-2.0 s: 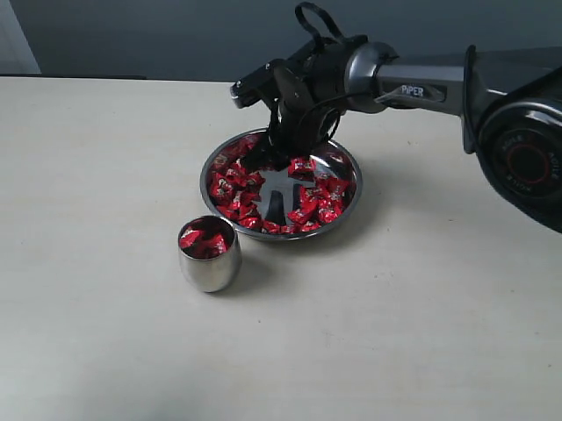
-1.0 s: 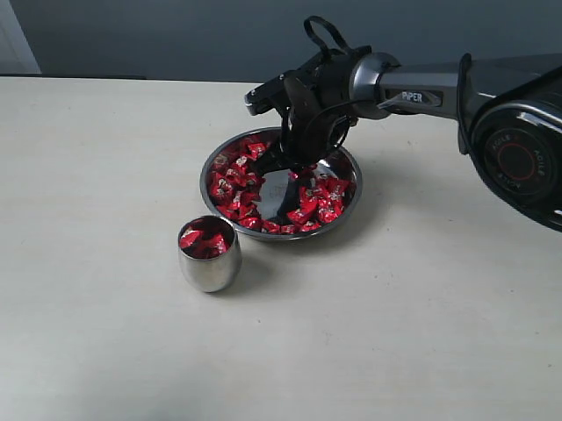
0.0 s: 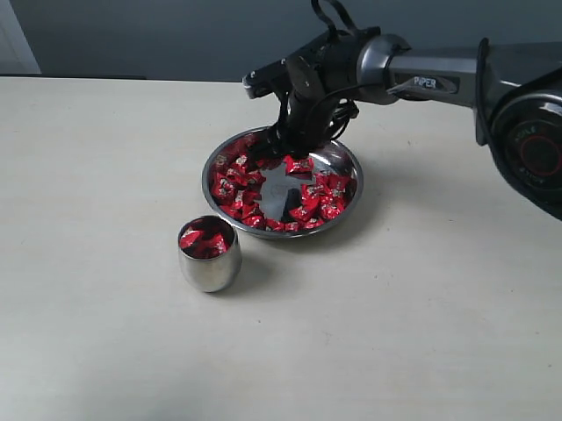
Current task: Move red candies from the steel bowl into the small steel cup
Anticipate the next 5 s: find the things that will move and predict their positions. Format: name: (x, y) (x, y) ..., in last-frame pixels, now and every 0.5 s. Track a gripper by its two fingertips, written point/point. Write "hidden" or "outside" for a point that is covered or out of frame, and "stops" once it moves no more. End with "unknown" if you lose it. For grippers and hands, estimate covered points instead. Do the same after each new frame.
red candy: (299, 164) (299, 164) (299, 167) (295, 170) (292, 171) (291, 169) (291, 172) (286, 176) (283, 178) (286, 167) (295, 180)
robot's right gripper: (294, 158)/(294, 158) (285, 156)/(295, 151) (283, 175)/(303, 163) (290, 171)/(296, 168) (290, 172)/(290, 171) (279, 151)/(279, 150) (274, 182)/(296, 169) (283, 173)/(285, 172) (275, 180)/(278, 179) (264, 145)/(266, 144) (290, 173)/(292, 172)

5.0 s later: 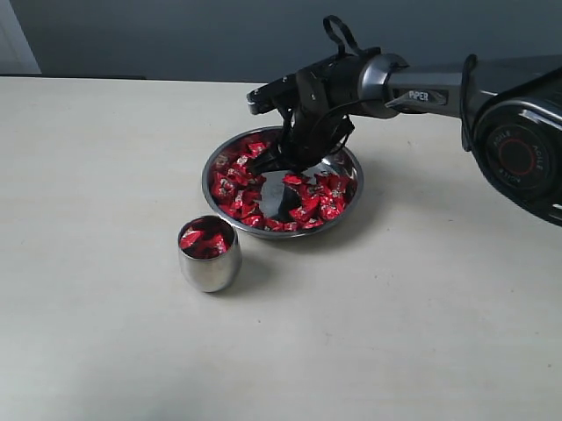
red candy: (295, 180) (300, 186) (301, 189) (296, 195) (256, 216) (215, 236) (205, 244) (202, 249) stops
red candy: (324, 199) (322, 208) (322, 208) (322, 208) (322, 208) (322, 208) (322, 208) (322, 208) (322, 208) (321, 206) (306, 197)
robot's right gripper: (290, 173)/(292, 172) (289, 171)/(305, 163) (291, 186)/(314, 173) (292, 195)/(307, 186) (281, 168)/(290, 163) (190, 222)/(199, 215) (191, 250)/(211, 231) (269, 181)/(290, 162) (300, 205)/(319, 187) (304, 213)/(318, 199) (292, 192)/(302, 185)

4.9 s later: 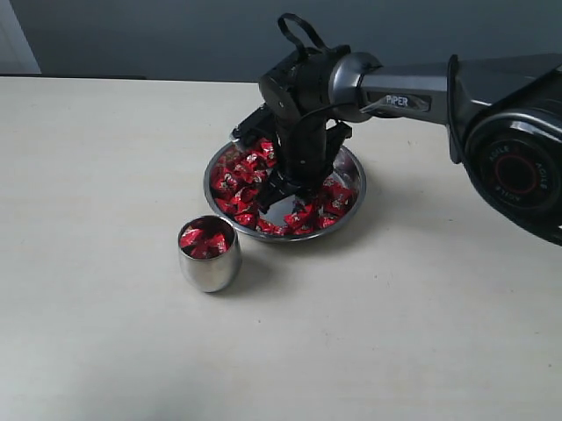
red candy: (310, 202) (276, 170) (282, 197) (282, 198) (283, 199) (284, 199) hidden (215, 239) (212, 233) stops
red candy: (317, 203) (264, 176) (270, 188) hidden hidden hidden (270, 188) stops
robot's right gripper: (300, 203)/(309, 195) (260, 168)/(271, 161) (255, 174)/(272, 163) (260, 175)/(277, 164) (275, 207)/(290, 195) (277, 196)/(289, 188) (227, 184)/(241, 177) (188, 230)/(203, 219) (227, 187)/(247, 168) (267, 183)/(286, 169) (254, 179)/(276, 170)

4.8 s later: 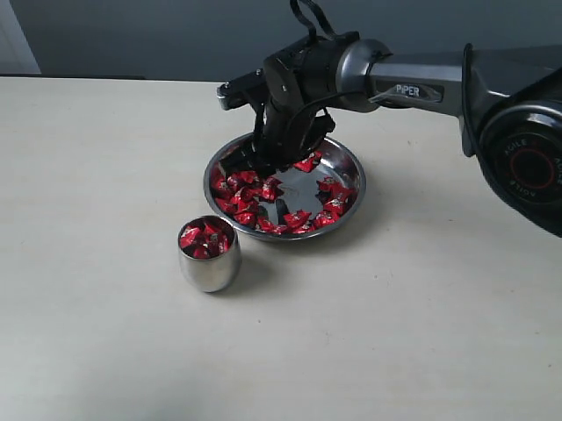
red candy: (270, 188) (270, 190) (270, 191) (270, 192) (268, 172) (235, 202) (217, 240) (219, 246) (219, 248) (221, 244) (223, 241)
robot's right gripper: (260, 178)/(281, 169) (256, 189)/(277, 180) (256, 190)/(277, 181) (260, 194)/(272, 190) (259, 168)/(271, 163) (188, 212)/(201, 203) (194, 242)/(206, 231) (196, 252)/(208, 240) (198, 251)/(210, 238) (188, 254)/(214, 226) (259, 149)/(283, 127)

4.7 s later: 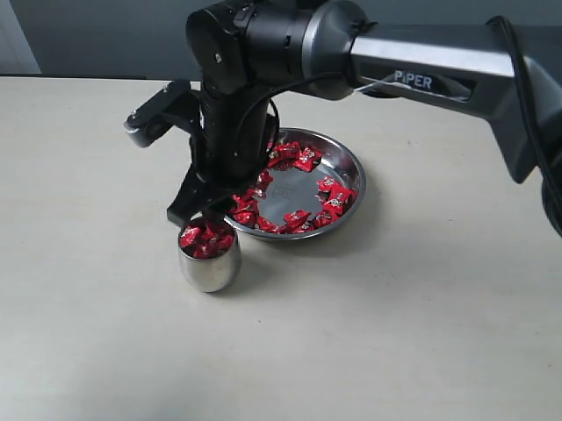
red candy: (297, 219) (297, 219) (297, 219) (297, 219) (297, 219) (297, 221) (298, 223) (275, 209) (269, 207) (262, 200) (243, 179)
robot's right gripper: (205, 225)/(231, 197) (286, 150)/(309, 132) (282, 153)/(303, 140) (299, 183)/(321, 170) (273, 209)/(295, 198) (276, 217)/(299, 205) (277, 231)/(299, 220) (282, 221)/(287, 219) (250, 200)/(276, 187) (257, 203)/(267, 198) (231, 167)/(242, 163)

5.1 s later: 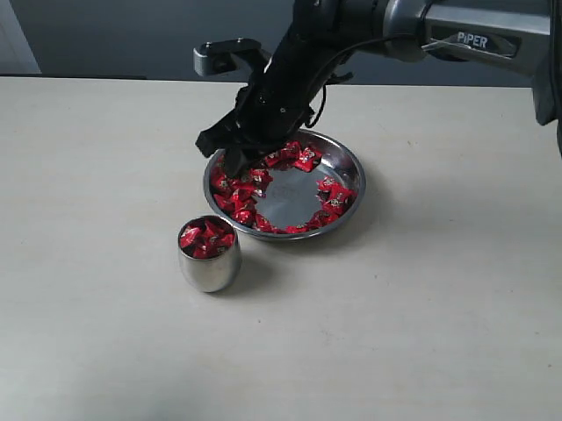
red candy: (239, 175) (230, 193) (222, 210) (215, 223) stops
robot's right gripper: (221, 172)/(232, 168) (189, 230)/(199, 222) (189, 234)/(209, 217) (179, 207)/(200, 190) (266, 125)/(266, 124) (377, 226)/(377, 225) outside outside outside outside outside

